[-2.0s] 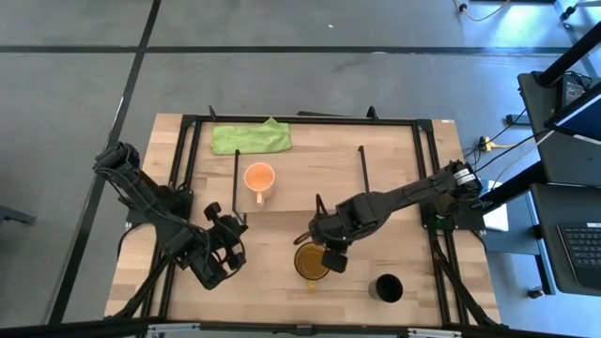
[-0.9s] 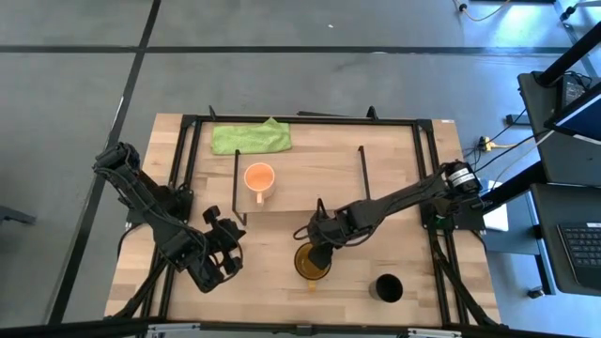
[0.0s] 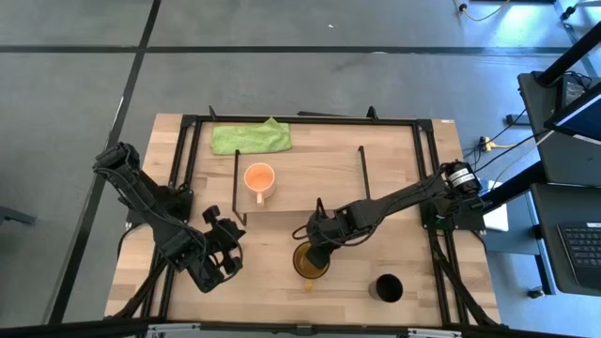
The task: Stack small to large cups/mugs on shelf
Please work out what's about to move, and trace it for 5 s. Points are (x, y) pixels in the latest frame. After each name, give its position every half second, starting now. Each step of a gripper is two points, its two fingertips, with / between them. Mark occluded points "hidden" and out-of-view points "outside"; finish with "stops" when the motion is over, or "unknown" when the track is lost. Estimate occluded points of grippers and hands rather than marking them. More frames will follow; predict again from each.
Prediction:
yellow mug: (311, 262) (307, 260) (315, 229) (309, 195) (306, 197) (308, 172) (309, 171) (303, 167) (302, 163) stops
small peach mug: (259, 180) (259, 180) (259, 180) (258, 165) stops
wooden shelf with black frame: (300, 184) (300, 184) (300, 184) (297, 168) (297, 165) stops
robot's right gripper: (318, 248)/(319, 248) (314, 245)/(315, 244) (323, 213)/(323, 212) (316, 175)/(316, 174) (313, 183)/(314, 182) (318, 157)/(318, 157) (315, 158)/(316, 157) (309, 151)/(309, 151) (307, 150)/(308, 150) (307, 148)/(308, 146) (313, 134)/(315, 131)

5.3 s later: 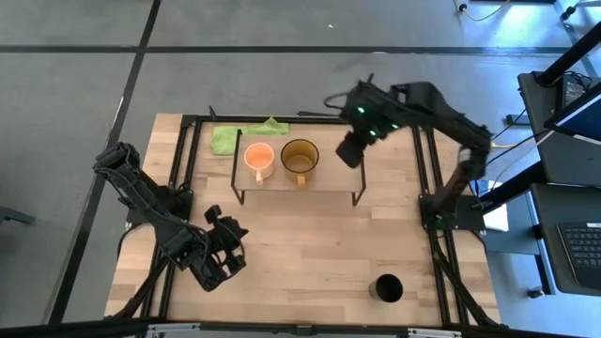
dark grey cup: (386, 288) (386, 288) (386, 288) (386, 288) (386, 288) (385, 288) (378, 283) (353, 245) (344, 214) (342, 186) (339, 159)
robot's left gripper: (248, 231)/(248, 231) (249, 231)/(249, 231) (251, 239)/(251, 239) (250, 240)/(250, 240) (250, 241)/(250, 241) stops
robot's right gripper: (341, 145)/(343, 141) (383, 223)/(387, 220) (401, 275)/(405, 273) (395, 285)/(404, 280) (391, 288)/(400, 282) (395, 283)/(398, 281) (392, 280)/(393, 280) (371, 240)/(371, 239) (351, 166)/(351, 166) (353, 157)/(353, 157) (354, 152)/(354, 152)

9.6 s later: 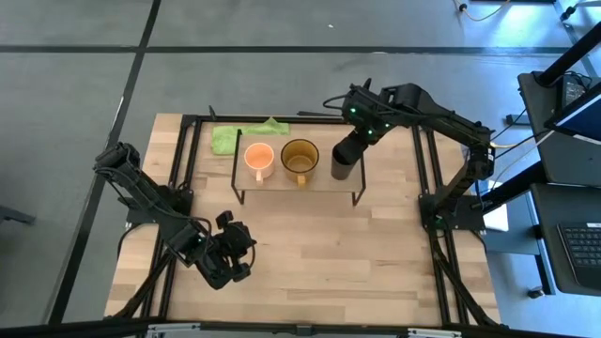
robot's left gripper: (256, 242)/(256, 242) (256, 243)/(256, 243) (257, 244)/(257, 244) (285, 255)/(285, 255) (287, 240)/(287, 240) (262, 246)/(262, 246) (210, 194)/(210, 194) (201, 183)/(201, 183) (215, 200)/(215, 200) (220, 218)/(220, 218) (228, 223)/(228, 223)
robot's right gripper: (350, 147)/(352, 145) (347, 143)/(349, 141) (345, 136)/(347, 134) (366, 126)/(365, 122) (405, 166)/(403, 161) (407, 183)/(404, 179) (434, 168)/(431, 163) (433, 173)/(430, 169) (427, 184)/(425, 181) (426, 192)/(423, 189) (424, 197)/(421, 194)

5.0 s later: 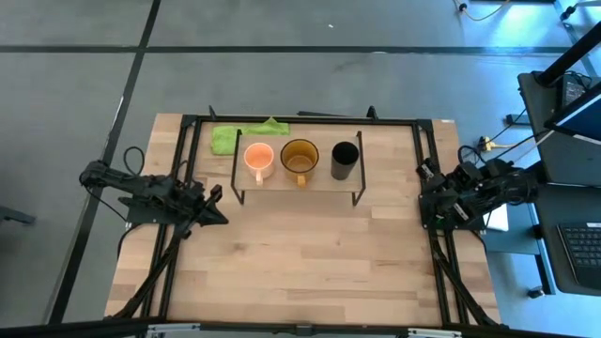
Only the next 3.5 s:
robot's right gripper: (424, 197)/(421, 194) (400, 206)/(398, 203) (387, 217)/(385, 214) stops

